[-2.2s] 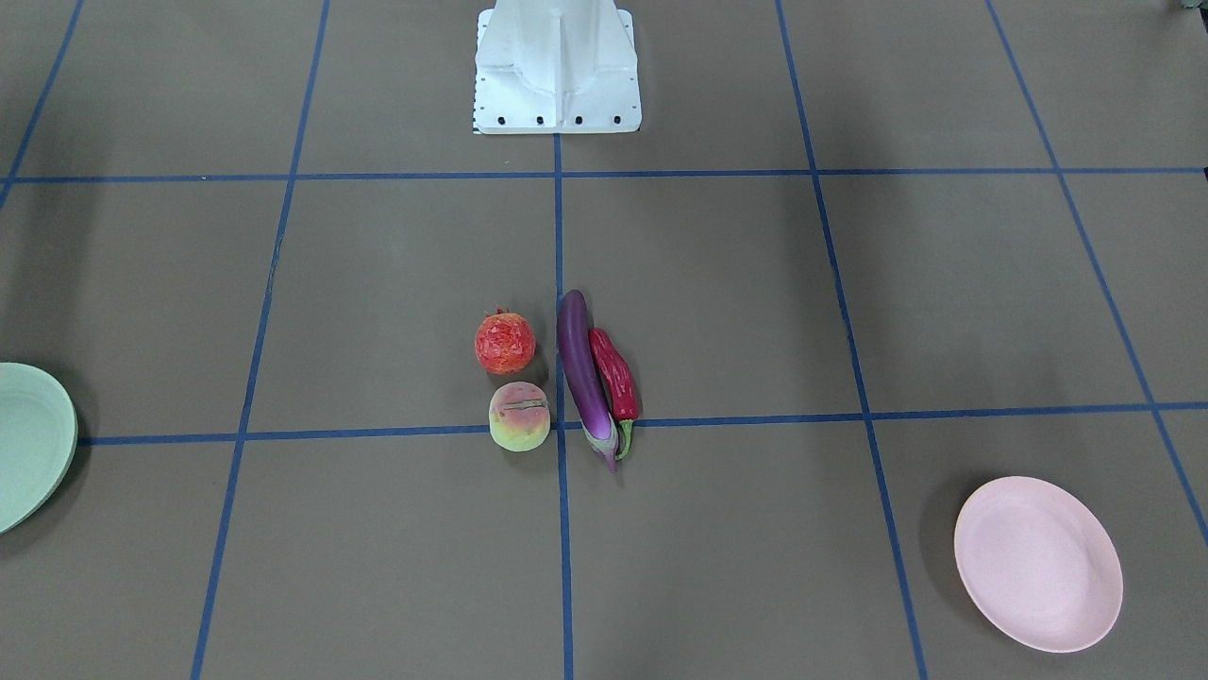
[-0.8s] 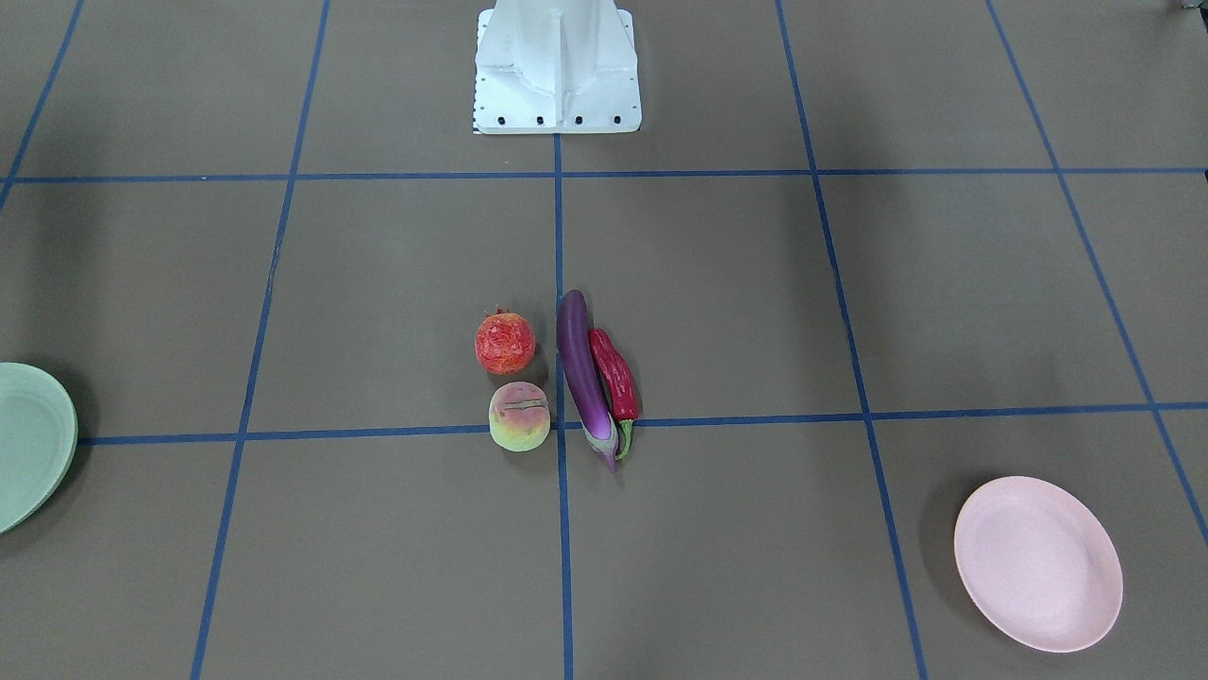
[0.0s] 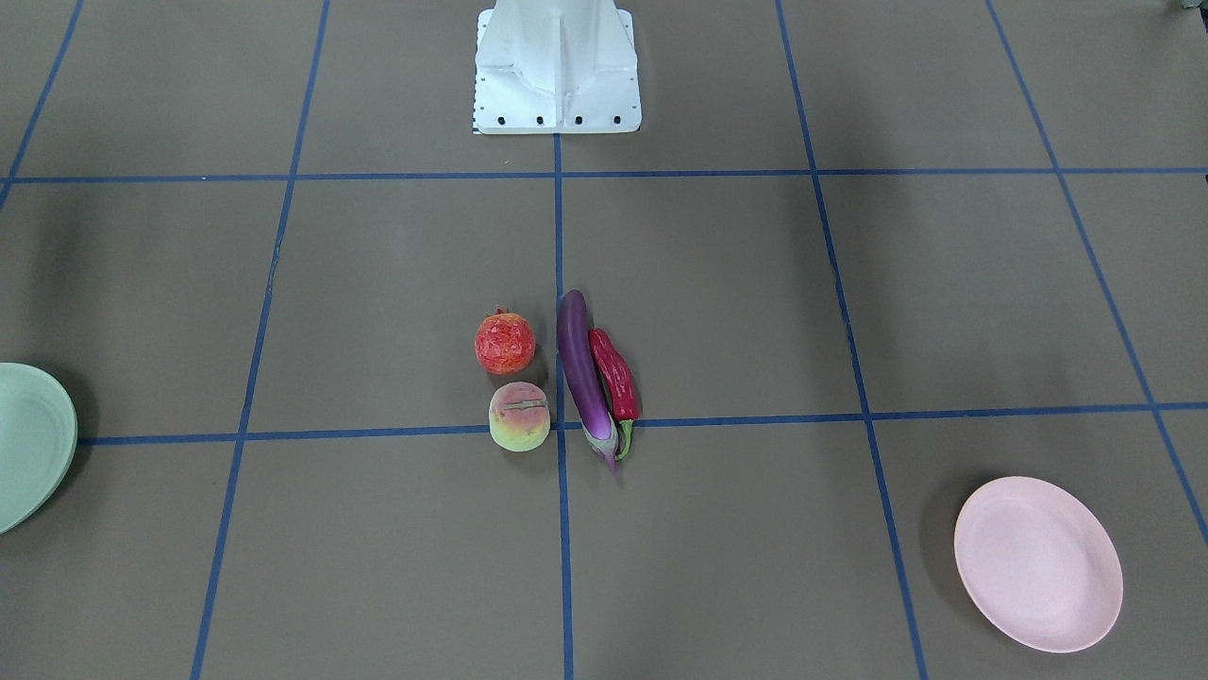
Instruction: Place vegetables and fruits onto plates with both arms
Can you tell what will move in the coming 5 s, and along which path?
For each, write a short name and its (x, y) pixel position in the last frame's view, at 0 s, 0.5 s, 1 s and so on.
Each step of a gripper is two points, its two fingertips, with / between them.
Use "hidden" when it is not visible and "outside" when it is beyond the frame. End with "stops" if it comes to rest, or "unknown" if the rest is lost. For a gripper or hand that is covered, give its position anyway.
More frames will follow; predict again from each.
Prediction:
red pomegranate: (504, 342) (504, 342) (504, 342) (504, 342) (504, 342) (505, 340) (505, 338) (447, 346) (248, 379) (48, 412) hidden
robot's right gripper: outside (152, 322)/(78, 370) (419, 333)/(347, 366) (518, 329)/(448, 352) (532, 323)/(467, 343) (535, 323)/(472, 342) (535, 327)/(476, 345) (515, 315)/(461, 334) (323, 341)/(258, 371) (86, 378)/(16, 419) outside

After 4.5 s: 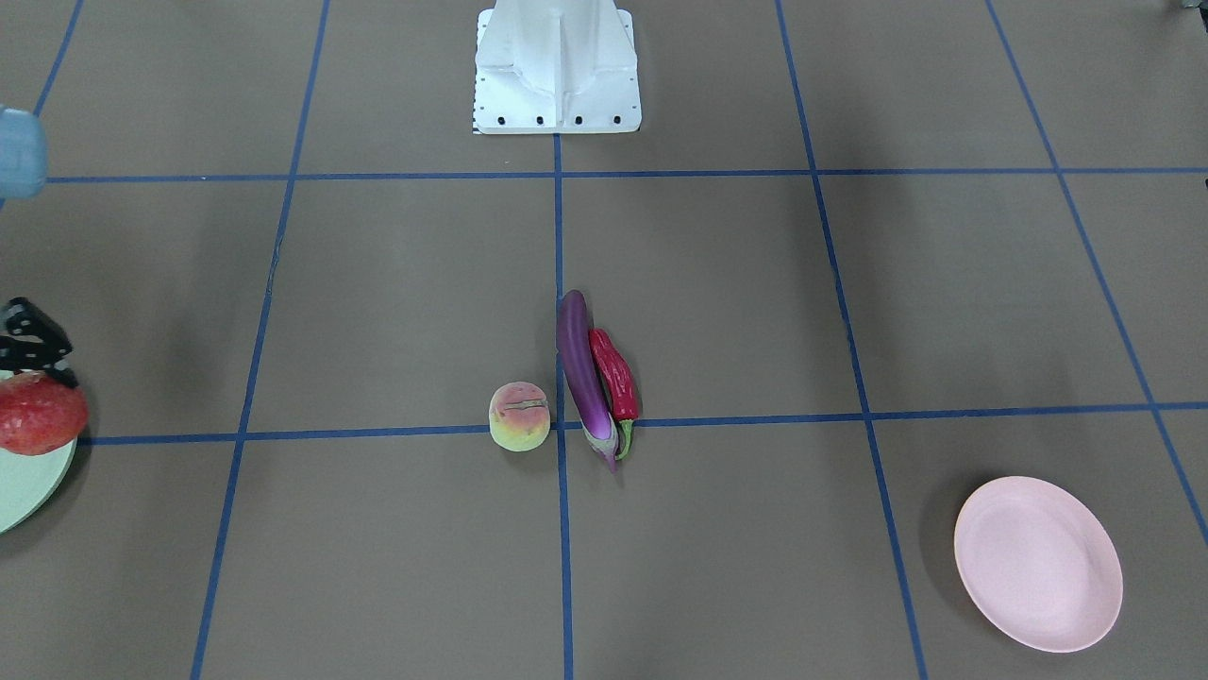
red pomegranate: (38, 414) hidden hidden hidden hidden hidden (6, 389) (6, 389) (6, 389) (6, 389) hidden
yellow-pink peach: (519, 416) (519, 416) (519, 416) (519, 416) (519, 416) (519, 416) (519, 416) (518, 417) (514, 422) (510, 427) (306, 471)
robot's right gripper: (77, 380)/(8, 421) outside outside (48, 435)/outside (283, 406)/(195, 439) (481, 393)/(402, 415) (539, 394)/(468, 411) (549, 398)/(481, 414) (552, 400)/(486, 417) (540, 408)/(486, 422) (407, 446)/(346, 471)

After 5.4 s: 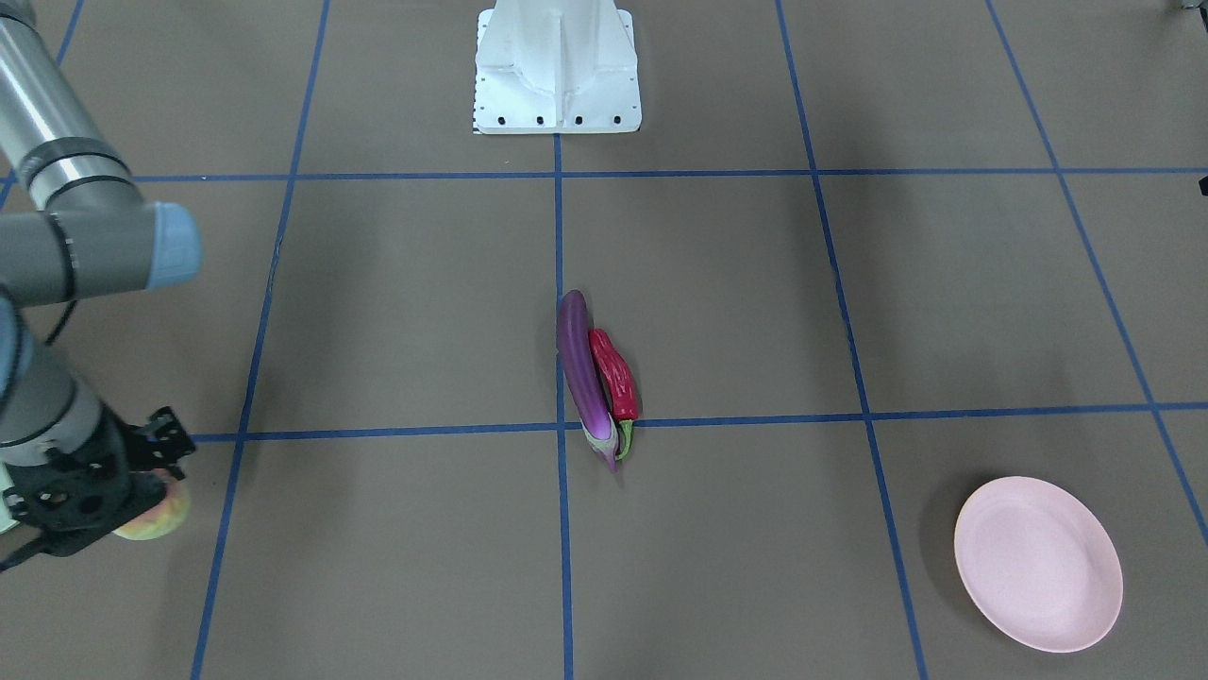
yellow-pink peach: (149, 504) hidden hidden hidden (15, 461) stops
robot's left gripper: outside/(1200, 194) outside/(1200, 194) outside/(1200, 193) outside/(1205, 199) outside (1113, 306)/(1036, 291) (832, 303)/(761, 294) (685, 329)/(616, 338) (621, 308)/(556, 314) (597, 309)/(533, 316) (587, 316)/(549, 319)
robot's right gripper: (195, 468)/(129, 506) outside outside outside outside outside outside stops

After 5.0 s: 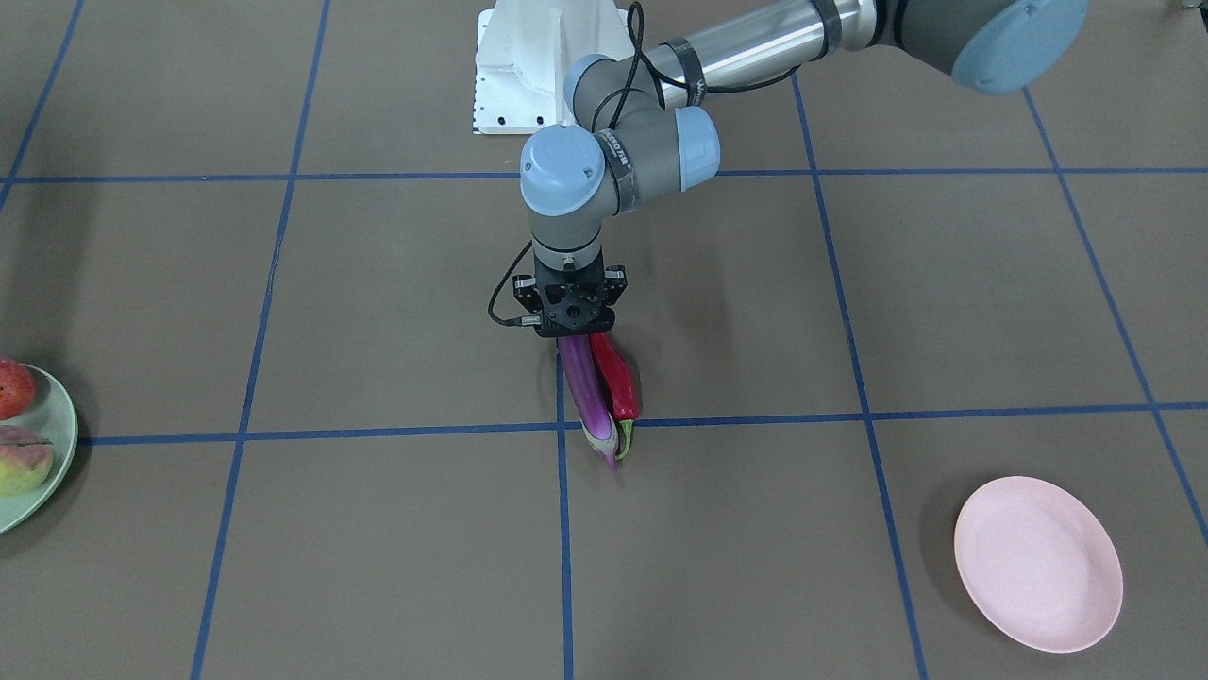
purple eggplant: (585, 376) (600, 401) (680, 450) (898, 550) (1046, 615) (1040, 599) (1035, 584) stops
pink plate: (1038, 563) (1038, 563) (1038, 563) (1038, 563) (1035, 561) (1026, 555) (1017, 548) stops
robot's left gripper: (586, 316)/(549, 319) (577, 326)/(552, 329) (622, 378)/(596, 387) (848, 494)/(823, 510) (1034, 550)/(1006, 561) (1024, 529)/(995, 535) (1009, 503)/(937, 512) (923, 477)/(848, 481) (695, 404)/(625, 411) (650, 388)/(583, 398) (627, 375)/(569, 383)

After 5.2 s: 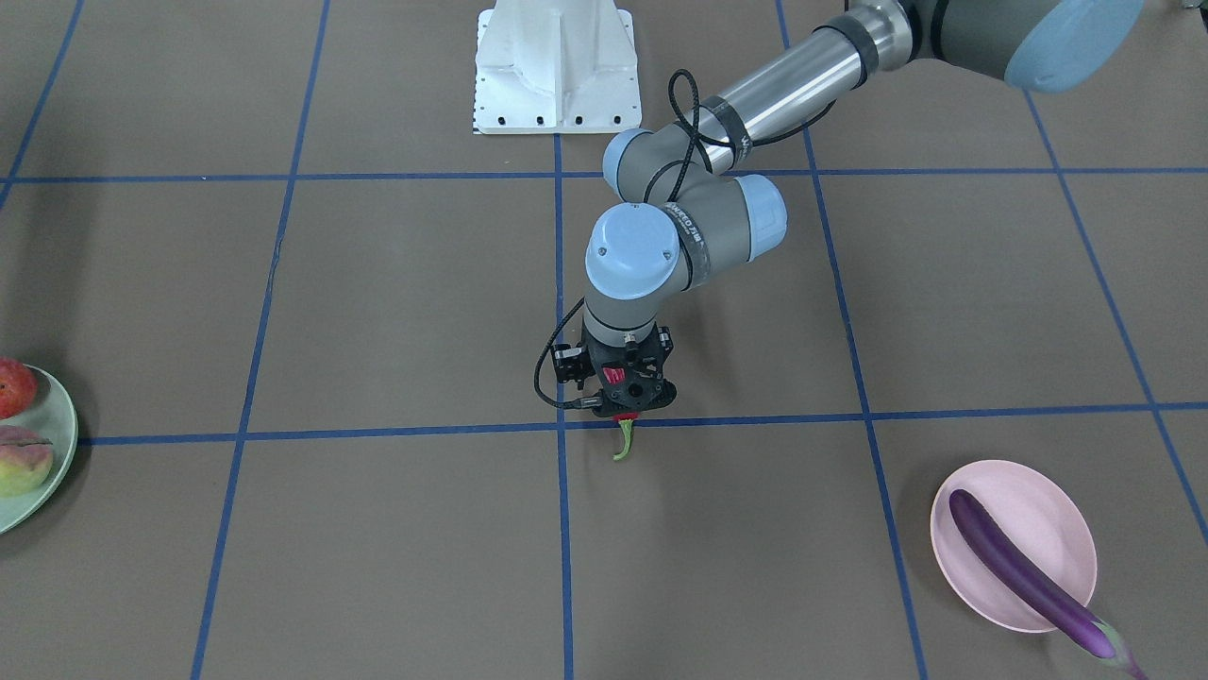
red chili pepper: (615, 383) (628, 399) (750, 460) (920, 518) (1085, 562) (1075, 553) (1060, 542) stops
robot's left gripper: (628, 377)/(575, 384) (628, 393)/(605, 397) (735, 455)/(709, 455) (1006, 546)/(974, 543) (1105, 567)/(1074, 569) (1102, 541)/(1048, 546) (1106, 521)/(1031, 523) outside/(1172, 465) outside outside outside

